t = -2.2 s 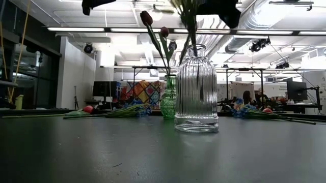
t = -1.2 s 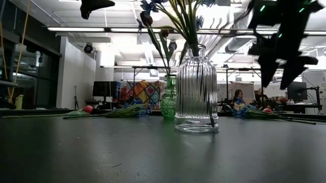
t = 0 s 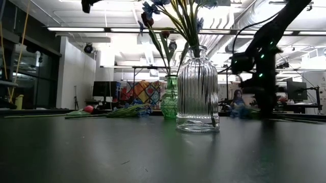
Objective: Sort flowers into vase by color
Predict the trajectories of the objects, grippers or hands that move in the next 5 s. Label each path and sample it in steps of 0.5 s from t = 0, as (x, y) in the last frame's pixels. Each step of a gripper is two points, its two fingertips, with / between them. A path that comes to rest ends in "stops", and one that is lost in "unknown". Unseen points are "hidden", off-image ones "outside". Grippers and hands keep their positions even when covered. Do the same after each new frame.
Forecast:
blue flower bunch: (256, 112) hidden hidden hidden (196, 2) (196, 5) (198, 13) (200, 19) (200, 24) stops
left gripper: outside outside outside outside outside outside outside outside (120, 4)/(113, 1) (117, 51)/(110, 48) (114, 98)/(107, 95)
right gripper: (265, 118)/(268, 117) outside outside outside outside outside outside (198, 2)/(200, 0) outside outside (253, 10)/(256, 10)

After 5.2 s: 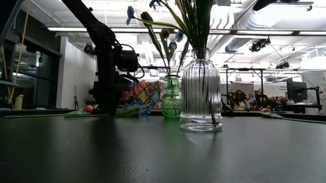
blue flower bunch: (120, 111) (121, 111) (121, 110) (121, 110) (121, 110) (119, 93) (106, 36) hidden hidden hidden (113, 1)
left gripper: (113, 116)/(105, 114) (114, 115)/(111, 114) (118, 111)/(113, 109) (117, 112)/(107, 110) (116, 116)/(105, 113) (113, 98)/(107, 96) (103, 42)/(99, 43) outside outside outside outside

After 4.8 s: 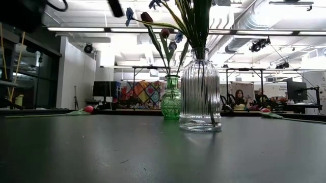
blue flower bunch: (187, 34) (187, 34) (187, 34) (187, 34) (187, 34) (187, 34) (186, 33) (186, 33) (189, 35) (193, 40) (195, 43)
blue flower bunch: (199, 24) (199, 24) (199, 24) (199, 24) (199, 24) (199, 24) (200, 24) (200, 25) (200, 26) (199, 30) (199, 32)
blue flower bunch: (113, 1) hidden hidden hidden (145, 1) (164, 1) (182, 2) (188, 3) (190, 5) (191, 7) (192, 8)

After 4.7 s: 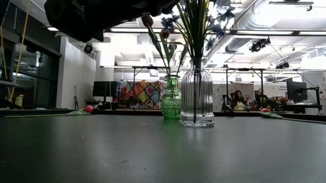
clear ribbed glass vase: (197, 95) (197, 95) (196, 95) (194, 96) (193, 96) (192, 96) (191, 96) (190, 95) (186, 95) stops
blue flower bunch: (195, 43) (196, 43) (195, 44) (193, 44) (191, 45) (190, 46) (189, 47) (187, 46) (184, 45) stops
blue flower bunch: (199, 32) (199, 32) (197, 33) (195, 33) (193, 34) (193, 34) (193, 34) (192, 34) (189, 33) stops
blue flower bunch: (192, 8) (193, 8) (193, 8) (191, 8) (190, 8) (190, 11) (191, 15) (191, 15) (189, 16) (190, 22) (190, 24)
left gripper: (190, 0)/(186, 0) (192, 0)/(188, 0) (194, 0)/(191, 0) (195, 0)/(191, 0) (195, 0)/(192, 0) (197, 8)/(194, 7) (200, 16)/(196, 15) (199, 18)/(196, 16) (197, 20)/(193, 18) (197, 32)/(193, 30) (199, 36)/(192, 34)
right gripper: outside outside (237, 68)/(242, 70) (216, 69)/(221, 71) (191, 71)/(194, 72) (191, 71)/(195, 72) (191, 71)/(195, 72) (192, 70)/(195, 72) (189, 70)/(193, 72) stops

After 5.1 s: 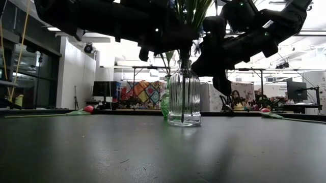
clear ribbed glass vase: (184, 95) (178, 95) (177, 95) (178, 95) (178, 95) (178, 95) (177, 94) (173, 95) stops
green glass vase: (172, 99) (172, 99) (172, 99) (172, 99) (172, 99) (172, 99) (172, 99) (172, 99) (172, 99) (172, 99) (164, 101)
blue flower bunch: (184, 44) (180, 42) (180, 41) (180, 41) (180, 41) (180, 41) (179, 42) (176, 40) stops
blue flower bunch: (189, 33) (180, 32) (179, 32) (179, 32) (180, 32) (180, 32) (179, 32) (174, 31) stops
blue flower bunch: (190, 24) (180, 20) (177, 19) (178, 20) (180, 21) (179, 22) (179, 24) (173, 24) stops
red tulip: (158, 49) (158, 49) (158, 49) (158, 49) (158, 49) (158, 49) (158, 49) (158, 49) (158, 49) (158, 49) (144, 73)
red tulip: (170, 56) (170, 56) (170, 56) (170, 56) (170, 56) (170, 56) (170, 56) (170, 56) (170, 56) (170, 56) (155, 72)
left gripper: (199, 37)/(192, 35) (190, 13)/(176, 26) (177, 1)/(170, 9) (178, 3)/(171, 8) (181, 8)/(176, 11) (182, 11)/(178, 15) (184, 12)/(178, 18) (162, 0)/(157, 0) outside (111, 13)/(105, 27) (94, 80)/(85, 77)
right gripper: (187, 70)/(191, 72) (185, 71)/(188, 73) (185, 71)/(187, 73) (185, 71)/(188, 73) (185, 71)/(188, 73) (185, 70)/(188, 72) (185, 70)/(187, 72) (185, 70)/(187, 73) (204, 53)/(206, 56) (236, 43)/(238, 45) (238, 52)/(240, 54)

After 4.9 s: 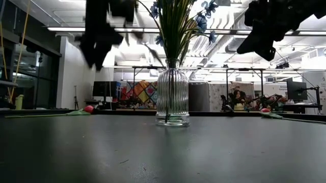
green glass vase: (170, 99) (151, 106) (150, 106) (150, 106) (150, 106) (150, 106) (150, 106) (150, 106) (147, 106) (145, 104) (145, 101)
red tulip: (154, 57) (121, 108) (117, 110) (117, 110) (117, 110) (117, 110) (117, 110) (117, 110) (114, 110) (111, 108) (110, 105)
red tulip: (167, 58) (126, 105) (121, 108) (121, 108) (121, 108) (121, 108) (121, 108) (121, 108) (119, 107) (116, 106) (114, 105)
pink tulip: (66, 113) (66, 113) (67, 113) (67, 113) (67, 113) (67, 113) (67, 113) (67, 113) (63, 112) (60, 112) (59, 111)
left gripper: (99, 71)/(91, 68) (84, 99)/(72, 97) (94, 92)/(82, 93) (121, 74)/(113, 77) (132, 95)/(128, 94) (143, 98)/(138, 101) (141, 101)/(136, 103) (142, 111)/(136, 114) (135, 113)/(128, 116) (131, 108)/(126, 111) (130, 104)/(125, 106)
right gripper: (237, 51)/(239, 53) (238, 53)/(240, 55) (227, 48)/(229, 50) (205, 49)/(207, 51) (199, 38)/(201, 40) (200, 34)/(201, 37) (201, 36)/(203, 39) stops

